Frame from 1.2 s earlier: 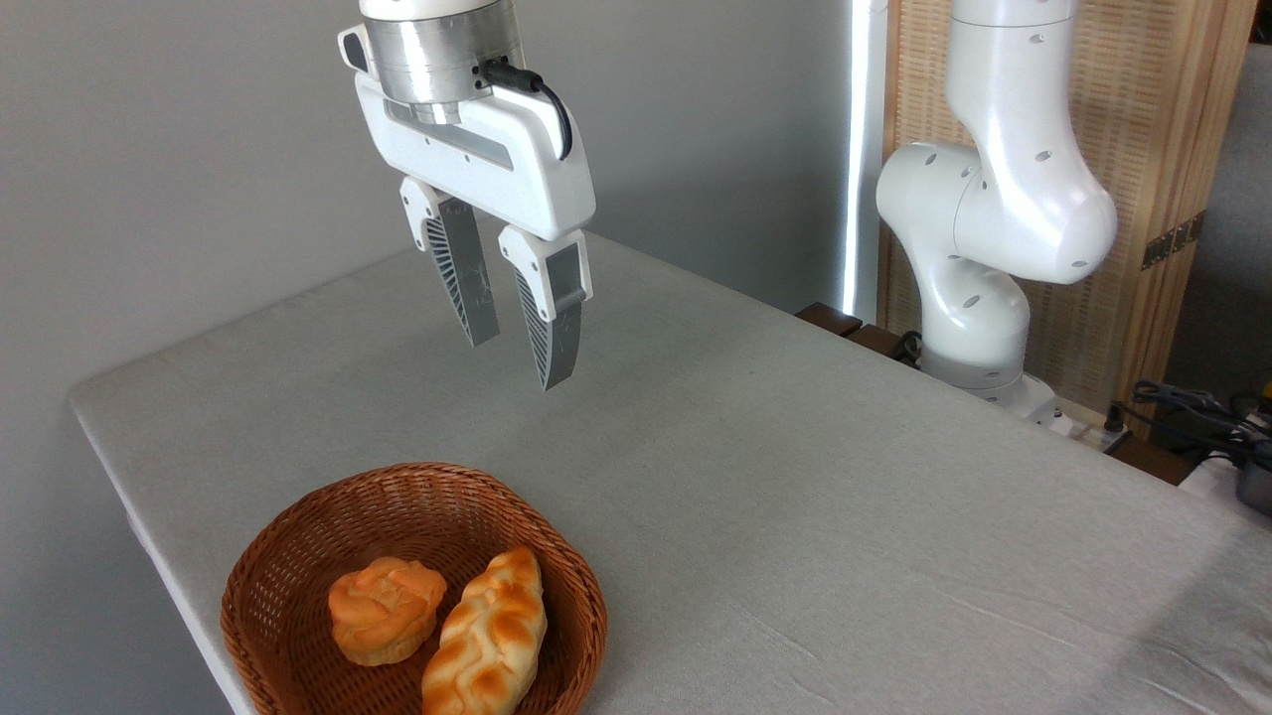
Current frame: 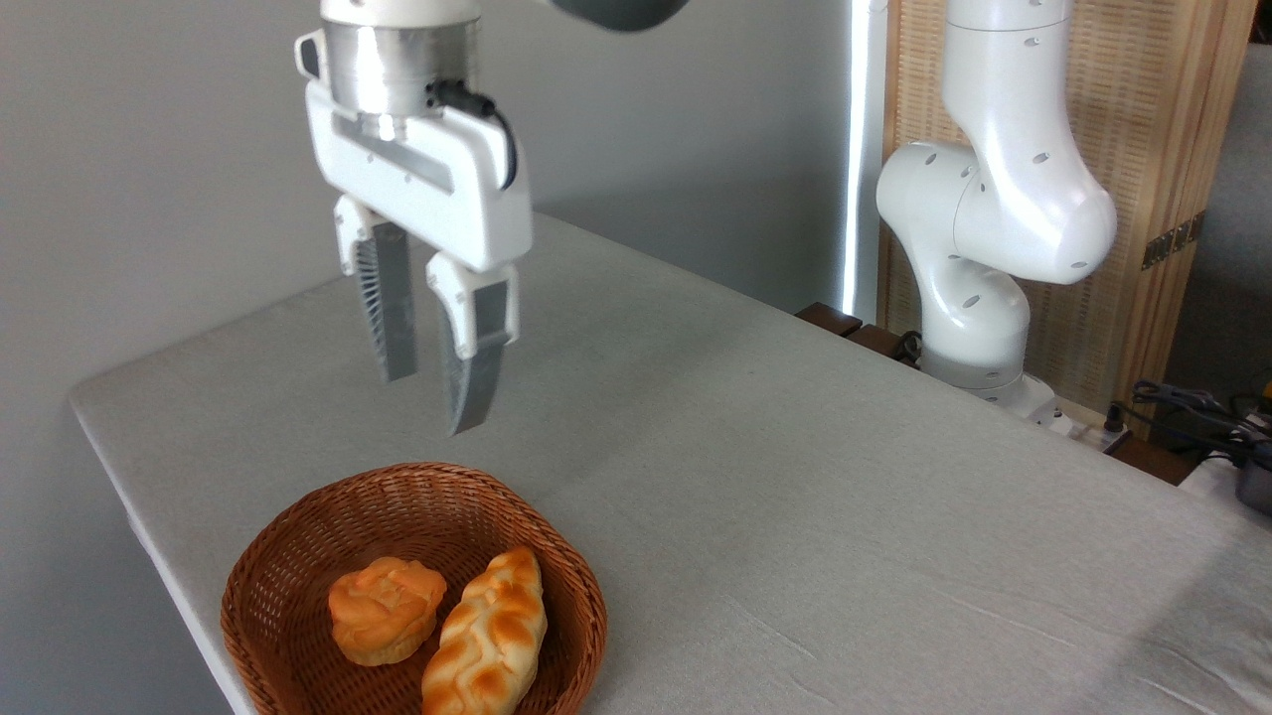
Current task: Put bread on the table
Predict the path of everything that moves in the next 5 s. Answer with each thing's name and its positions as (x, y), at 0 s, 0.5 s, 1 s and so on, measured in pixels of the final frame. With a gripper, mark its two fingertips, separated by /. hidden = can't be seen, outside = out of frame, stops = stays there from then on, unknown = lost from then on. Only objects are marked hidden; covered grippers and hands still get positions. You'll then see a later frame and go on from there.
round orange bread roll: (386, 610) (387, 611) (388, 612) (388, 613) (389, 615) (386, 597) (442, 516) (581, 432) (615, 435) stops
robot gripper: (400, 377)/(467, 429) (384, 472)/(434, 527) (368, 566)/(401, 626) (371, 571)/(398, 623) (374, 575)/(395, 620) (371, 558)/(390, 597) (422, 477)/(448, 513) (554, 399)/(585, 432) (589, 409)/(616, 437) (550, 385)/(587, 417) (496, 352)/(549, 389)

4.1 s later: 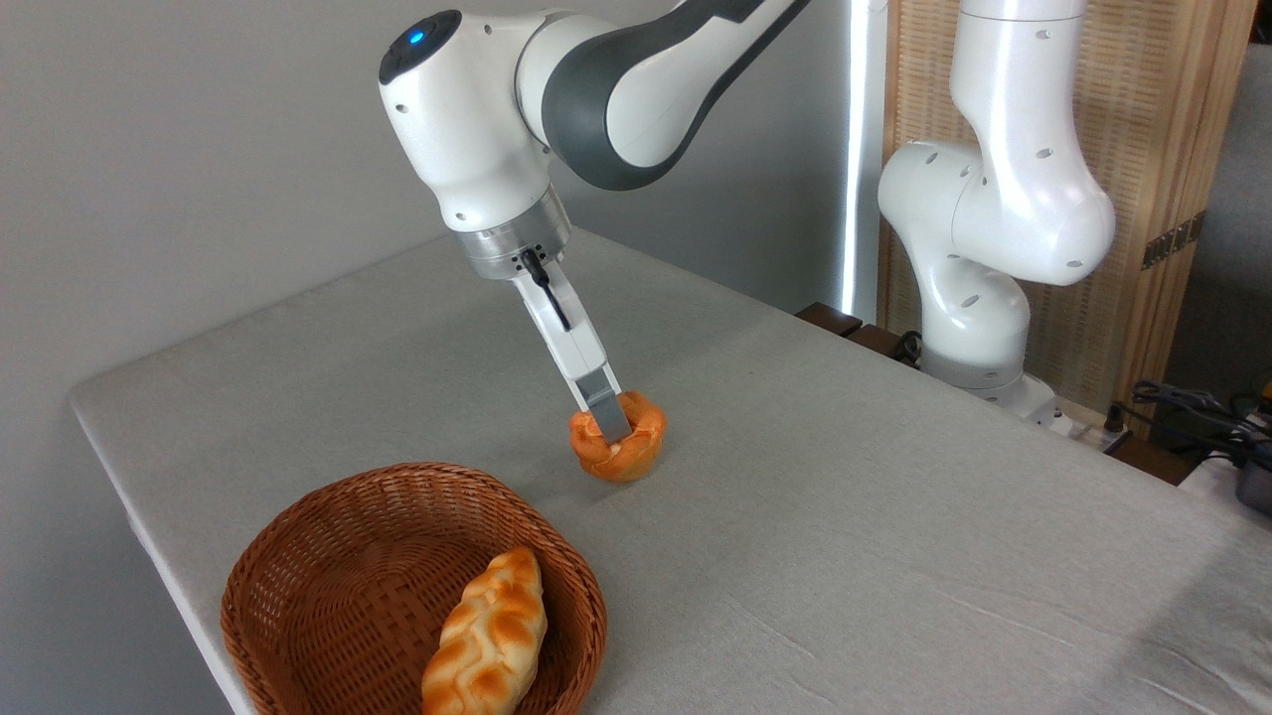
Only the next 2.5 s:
robot gripper: (592, 411)/(618, 439) (539, 378)/(580, 411) (486, 346)/(541, 384) (443, 323)/(512, 364) stops

